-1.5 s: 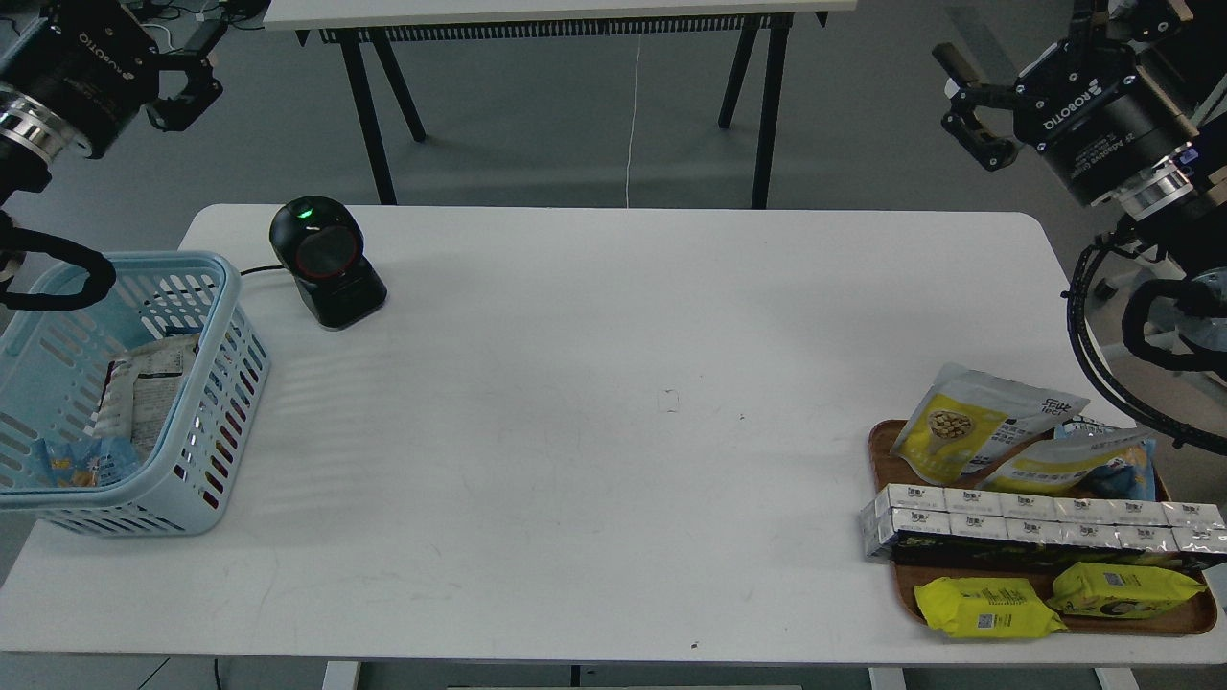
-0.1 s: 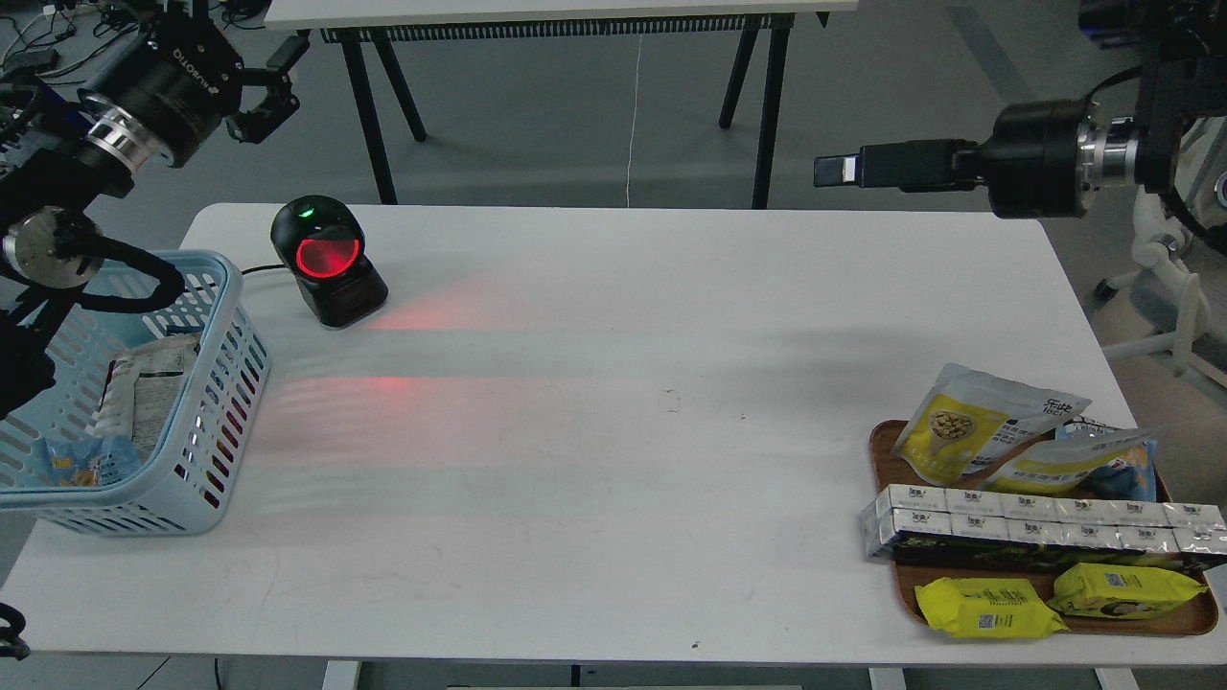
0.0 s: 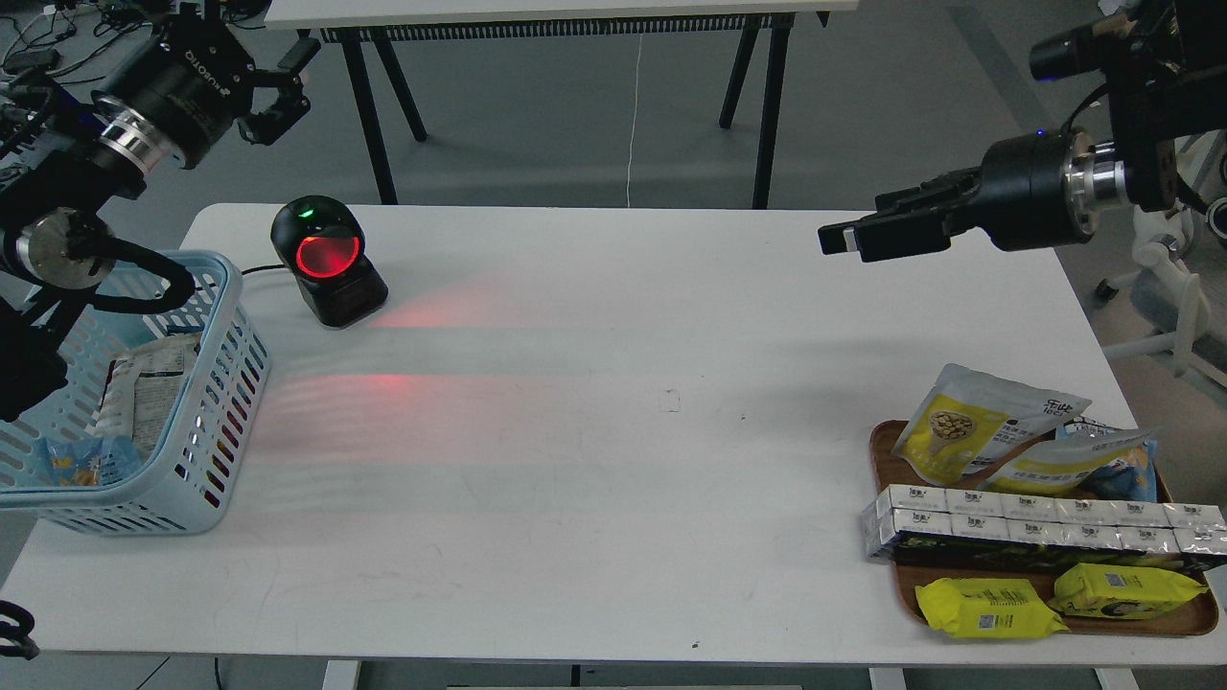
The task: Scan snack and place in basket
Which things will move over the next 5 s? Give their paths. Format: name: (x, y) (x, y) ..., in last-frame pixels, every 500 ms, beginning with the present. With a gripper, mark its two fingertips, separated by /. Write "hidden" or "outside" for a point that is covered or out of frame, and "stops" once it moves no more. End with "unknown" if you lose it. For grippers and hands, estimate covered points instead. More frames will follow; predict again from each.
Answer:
yellow and white snack pouch: (978, 422) (978, 422) (978, 422) (978, 422) (980, 422) (982, 422) (925, 341) (715, 345) (592, 406) (584, 447) (592, 460)
robot's left gripper: outside/(327, 67) outside/(348, 80) outside/(362, 87) outside/(360, 89) (306, 1)/(360, 92) (307, 6)/(360, 97) (306, 8)/(360, 99) (302, 13)/(356, 103) (320, 32)/(360, 120) (314, 27)/(355, 115) (317, 36)/(357, 123)
robot's right gripper: (826, 234)/(878, 208) (961, 383)/(1005, 316) (978, 414)/(1017, 356) (958, 413)/(981, 378) (967, 412)/(971, 405) (972, 413)/(972, 413) (926, 332)/(926, 332) (709, 296)/(709, 296) (598, 397)/(598, 397) (579, 449)/(580, 426) (566, 470)/(571, 381)

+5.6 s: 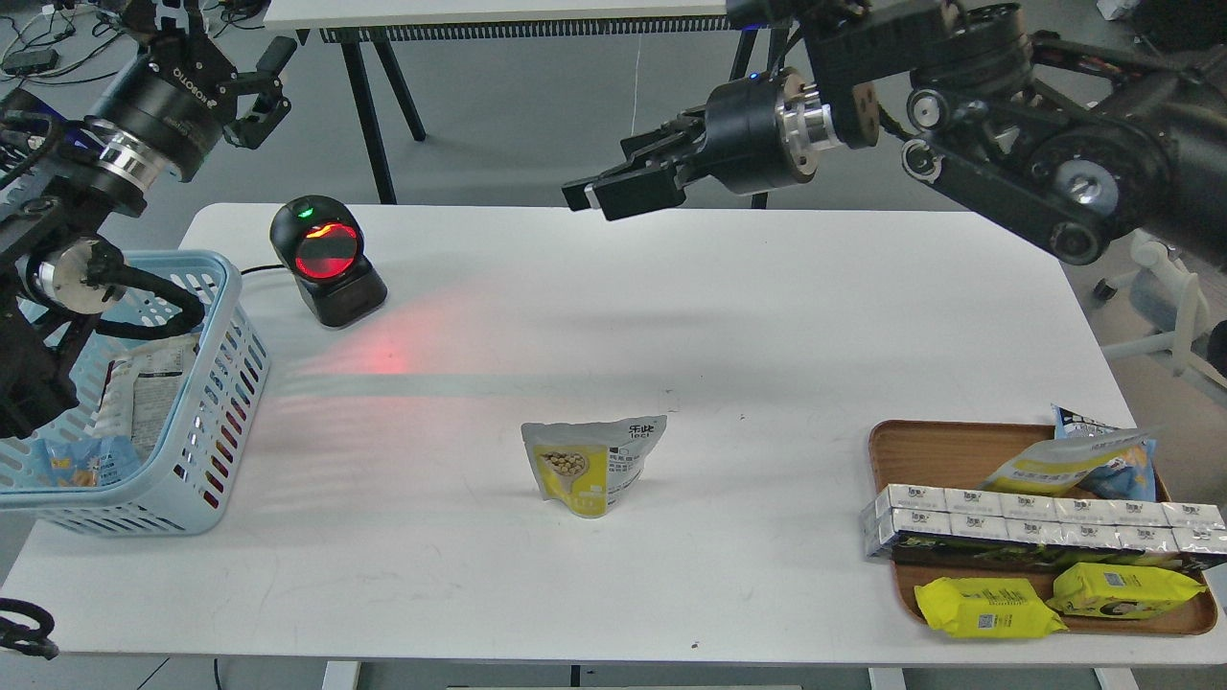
robot's left gripper: outside/(304, 65) outside/(312, 21) outside outside outside outside (793, 73)/(717, 103) (848, 208)/(770, 196) (784, 215)/(720, 201) (767, 331)/(695, 305) (709, 355)/(660, 298)
robot's right gripper: (573, 208)/(625, 162) (715, 23)/(770, 25) outside outside outside outside/(989, 19) outside/(1010, 40) outside/(1015, 34) outside/(1005, 53) outside/(1015, 54) outside/(1019, 51)

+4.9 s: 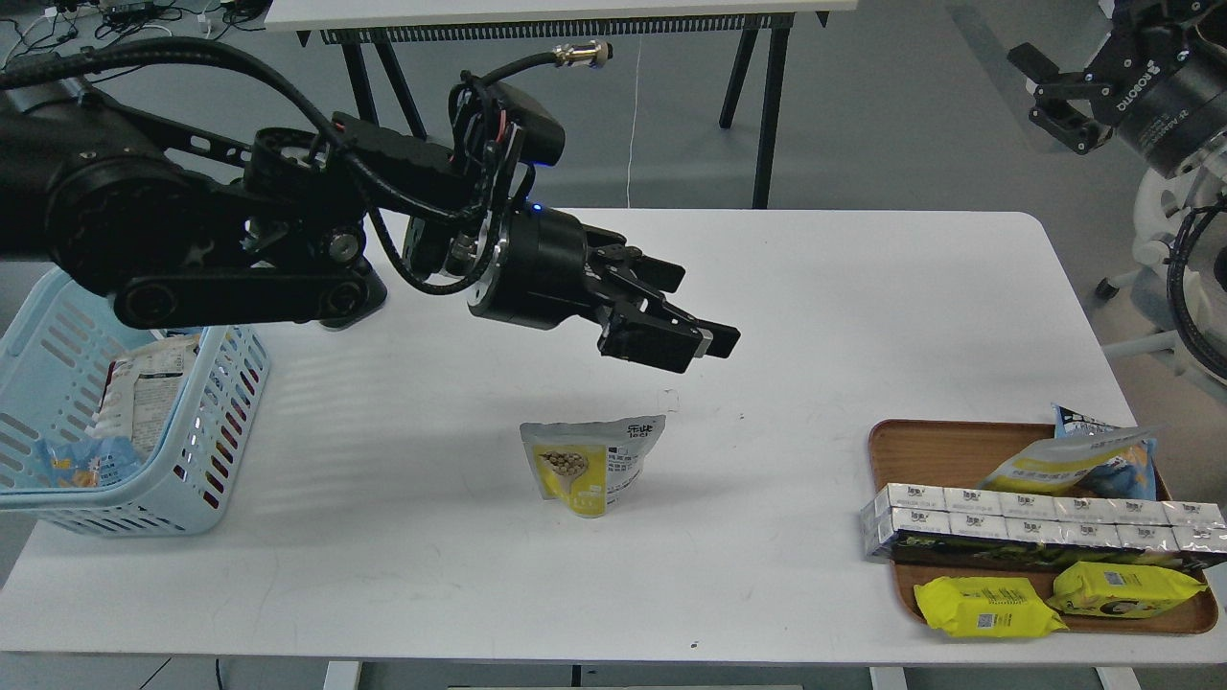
yellow and white snack pouch: (592, 460) (592, 460) (592, 460) (592, 460) (592, 460) (594, 460) (607, 466) (608, 466) (608, 466) (607, 471) (559, 408)
robot's left gripper: (713, 361)/(663, 303) (628, 429)/(591, 368) (608, 456)/(573, 398) (591, 476)/(566, 433) (576, 463)/(564, 428) (585, 470)/(572, 428) (605, 512)/(596, 465) (599, 491)/(591, 448) (614, 476)/(608, 445) (612, 464)/(612, 463) (593, 442)/(593, 441)
robot's right gripper: outside/(1019, 51) outside/(1017, 70) outside/(1017, 83) outside/(1019, 87) outside/(1019, 91) (1077, 5)/(1018, 97) (1075, 8)/(1017, 101) stops

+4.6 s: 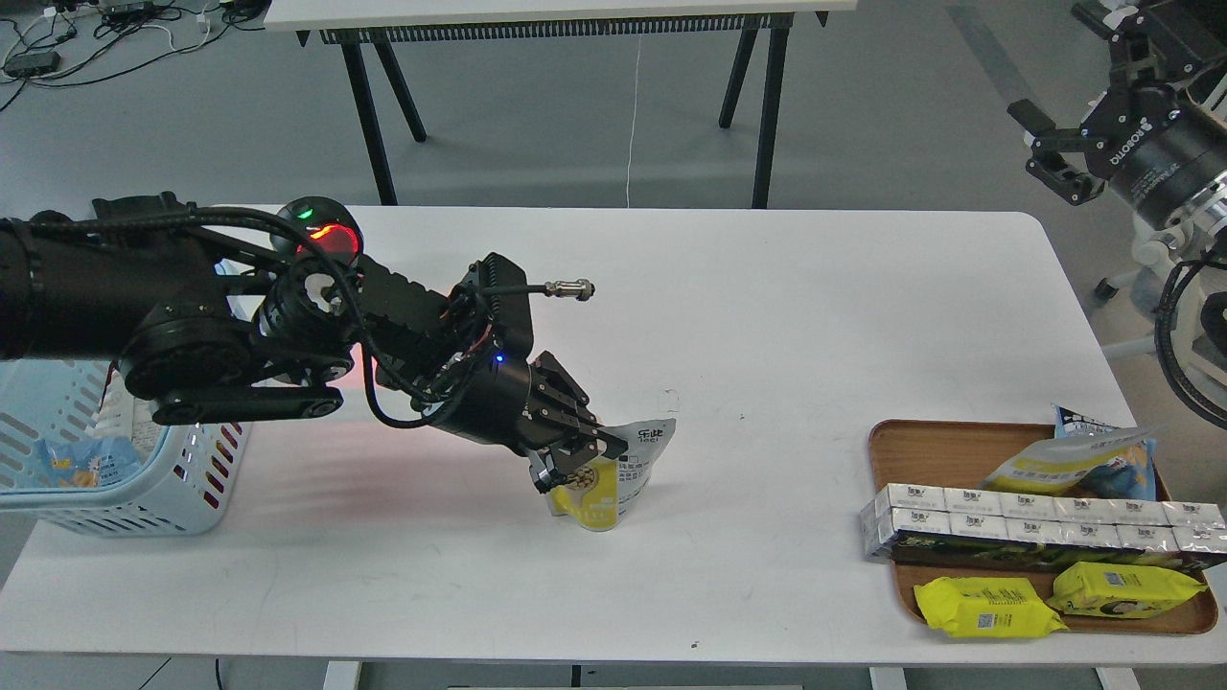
yellow and white snack pouch: (606, 471) (545, 390) (484, 316) (421, 277) (357, 252) (273, 224) (153, 193) (118, 247) (106, 257) (114, 276) (192, 316)
robot's left gripper: (609, 463)/(609, 462) (582, 414)/(581, 413) (487, 306)/(487, 305) (425, 266)/(424, 265) (373, 240)/(373, 239) (267, 215)/(265, 214) (138, 161)/(135, 160) (72, 221)/(69, 220) (65, 225)/(63, 224) (52, 244)/(49, 243) (31, 268)/(27, 267)
robot's right gripper: (1078, 15)/(1018, 106) (1079, 15)/(1019, 106) (1084, 4)/(1021, 97) outside/(1026, 89) outside/(1033, 87) outside/(1035, 88) outside/(1030, 90) (1093, 4)/(1028, 97) stops

